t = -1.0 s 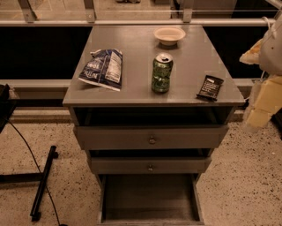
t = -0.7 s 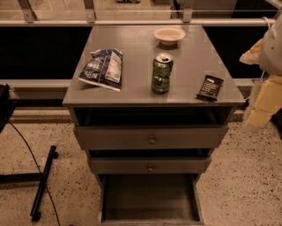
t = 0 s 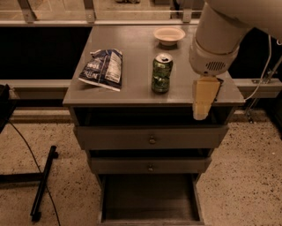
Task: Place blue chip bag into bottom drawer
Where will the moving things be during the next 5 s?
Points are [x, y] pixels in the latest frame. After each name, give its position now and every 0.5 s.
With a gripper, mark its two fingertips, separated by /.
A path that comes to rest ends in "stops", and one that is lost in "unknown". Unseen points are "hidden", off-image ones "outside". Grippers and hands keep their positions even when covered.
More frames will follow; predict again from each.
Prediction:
blue chip bag: [103, 70] [103, 70] [103, 70] [103, 70] [103, 70] [103, 70] [103, 70] [102, 72] [100, 73] [103, 79] [110, 94]
robot gripper: [199, 118]/[197, 54] [194, 116]/[191, 53] [171, 102]/[172, 44] [145, 89]/[149, 37] [123, 85]/[130, 38] [107, 84]/[116, 41] [103, 90]/[111, 48] [101, 88]/[109, 56] [100, 84]/[105, 68] [105, 87]/[106, 73] [114, 102]/[110, 83]

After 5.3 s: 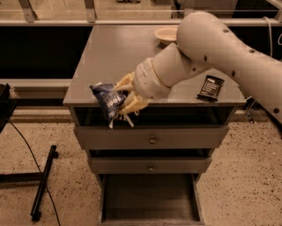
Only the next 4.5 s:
blue chip bag: [114, 103] [130, 125] [147, 146] [149, 150] [149, 165] [158, 183] [163, 194] [161, 197] [160, 199] [159, 201]
robot gripper: [119, 112]/[113, 90] [138, 132]/[130, 112] [156, 152]/[146, 134] [159, 157]/[148, 140] [160, 178]/[150, 159] [168, 194]/[161, 177] [174, 204]/[167, 188] [170, 206]/[165, 191] [167, 207]/[163, 194] [165, 208]/[163, 195]

